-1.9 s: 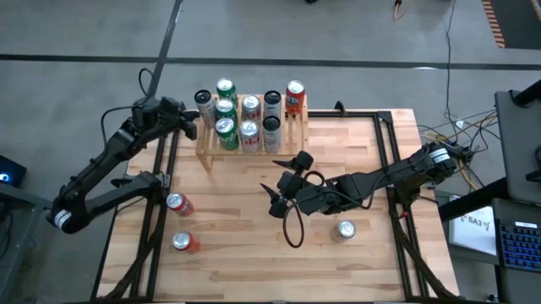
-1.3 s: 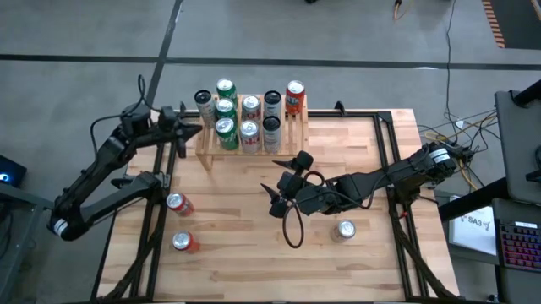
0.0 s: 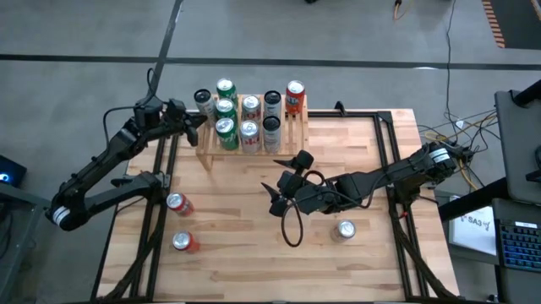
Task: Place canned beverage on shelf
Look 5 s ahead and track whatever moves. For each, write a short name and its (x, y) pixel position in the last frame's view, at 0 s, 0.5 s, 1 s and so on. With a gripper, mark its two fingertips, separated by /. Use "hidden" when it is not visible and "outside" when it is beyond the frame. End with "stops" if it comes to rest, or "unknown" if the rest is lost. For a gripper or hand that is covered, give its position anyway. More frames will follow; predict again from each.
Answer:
tall silver can with black top: (206, 108) (206, 107) (206, 105) (205, 103) (207, 100) stops
robot's left gripper: (207, 117)/(207, 117) (206, 116)/(206, 116) (205, 115)/(205, 115) (205, 114)/(205, 114) (206, 112)/(206, 112) (205, 114)/(205, 114) (209, 113)/(209, 113) (209, 107)/(209, 107) (210, 106)/(210, 106) (208, 106)/(208, 106) (203, 110)/(203, 110)

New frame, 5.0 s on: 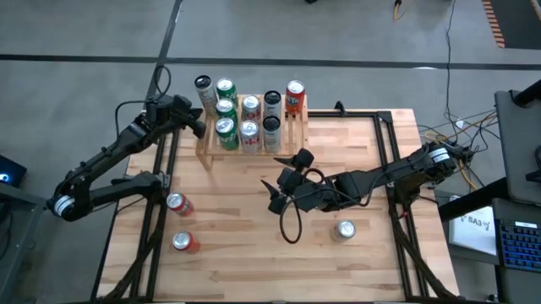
robot's left gripper: (203, 110)/(203, 110) (203, 118)/(203, 118) (214, 115)/(214, 115) (215, 112)/(215, 112) (217, 122)/(217, 122) (202, 131)/(202, 131) (202, 129)/(202, 129) (204, 106)/(206, 111) (200, 76)/(214, 94) (199, 67)/(210, 83) (203, 68)/(213, 84)
robot's right gripper: (263, 179)/(274, 159) (262, 172)/(274, 153) (262, 168)/(274, 150) (262, 168)/(274, 150) (262, 172)/(274, 153) (266, 191)/(274, 170) (274, 193)/(282, 172) (283, 194)/(290, 174) stops

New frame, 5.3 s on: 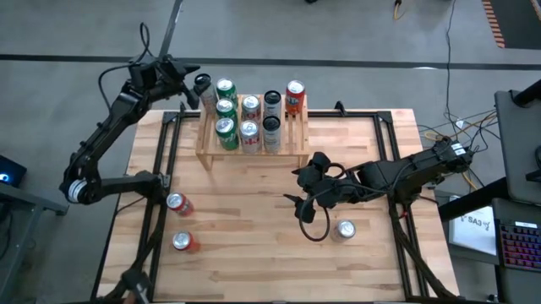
tall silver can with black top: (207, 94) (207, 94) (206, 95) (200, 101) (195, 110) (194, 121) (200, 128) stops
robot's left gripper: (201, 68)/(211, 83) (204, 72)/(213, 87) (204, 77)/(211, 88) (194, 80)/(202, 90) (193, 92)/(200, 105) (188, 100)/(197, 111) (192, 106)/(200, 118) (193, 106)/(203, 118) (197, 107)/(206, 119) stops

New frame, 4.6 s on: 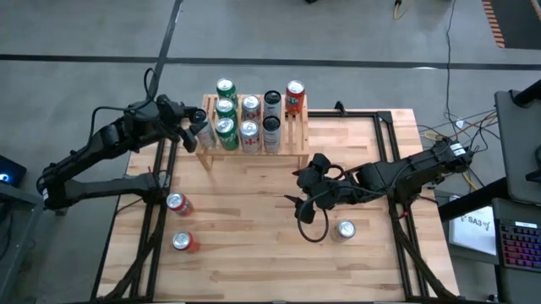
robot's left gripper: (198, 109)/(207, 121) (198, 110)/(207, 123) (198, 110)/(207, 123) (196, 107)/(207, 122) (190, 98)/(199, 113) (214, 131)/(215, 139) (225, 162)/(225, 167) (228, 173)/(229, 179) stops
robot's right gripper: (285, 195)/(292, 175) (285, 195)/(292, 175) (285, 195)/(292, 175) (285, 195)/(292, 175) (285, 198)/(292, 177) (298, 229)/(305, 214) (344, 229)/(358, 216) (347, 236)/(363, 224) (344, 232)/(360, 219) (340, 236)/(356, 222) (335, 238)/(350, 225)

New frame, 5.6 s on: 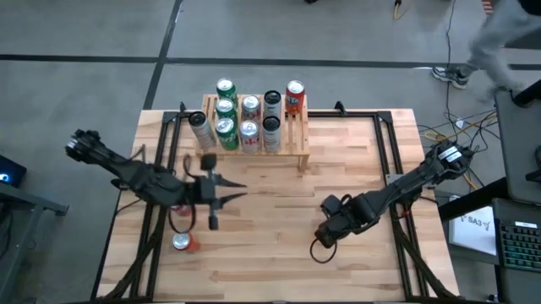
silver Diet Coke can: hidden (309, 212) (291, 202) (282, 195) (273, 189) (271, 187) (272, 187) (271, 188) (268, 189) (265, 189) (256, 181)
robot's left gripper: (245, 186)/(246, 191) (258, 205)/(258, 209) (256, 200)/(257, 206) (255, 187)/(260, 203) (259, 182)/(265, 200) (261, 179)/(269, 196) (268, 180)/(276, 196) (269, 180)/(278, 198) (271, 177)/(281, 197) (271, 178)/(279, 194) (247, 161)/(257, 177)
robot's right gripper: (327, 232)/(339, 222) (309, 221)/(318, 207) (288, 204)/(296, 189) (279, 197)/(286, 182) (271, 196)/(277, 180) (268, 196)/(275, 180) (271, 196)/(278, 180) (270, 196)/(277, 180) (266, 198)/(272, 182) (263, 198)/(272, 176) (272, 183)/(285, 157)

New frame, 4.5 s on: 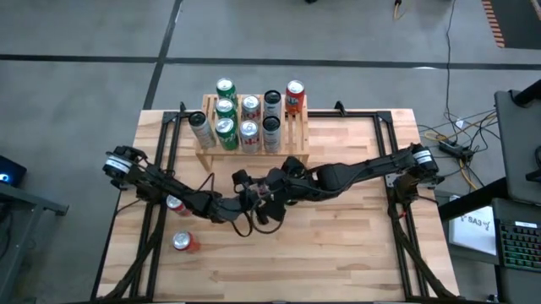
silver Diet Coke can: (265, 189) (256, 181) (246, 172) (249, 172) (254, 175) (259, 177) (260, 177) (270, 170) (264, 177) (258, 184) (253, 172)
robot's left gripper: (271, 178)/(279, 194) (247, 161)/(257, 177) (243, 157)/(253, 174) (251, 157)/(263, 173) (254, 160)/(266, 176) (259, 162)/(270, 179) (258, 162)/(271, 181) (255, 167)/(268, 187) (246, 168)/(254, 186) (232, 186)/(231, 197) (229, 194)/(229, 195)
robot's right gripper: (263, 198)/(272, 176) (272, 183)/(285, 157) (265, 189)/(278, 163) (254, 192)/(267, 165) (250, 184)/(263, 159) (249, 182)/(261, 158) (251, 180)/(259, 162) (260, 174)/(269, 157) (267, 177)/(275, 160) (251, 189)/(257, 173) (244, 179)/(249, 162)

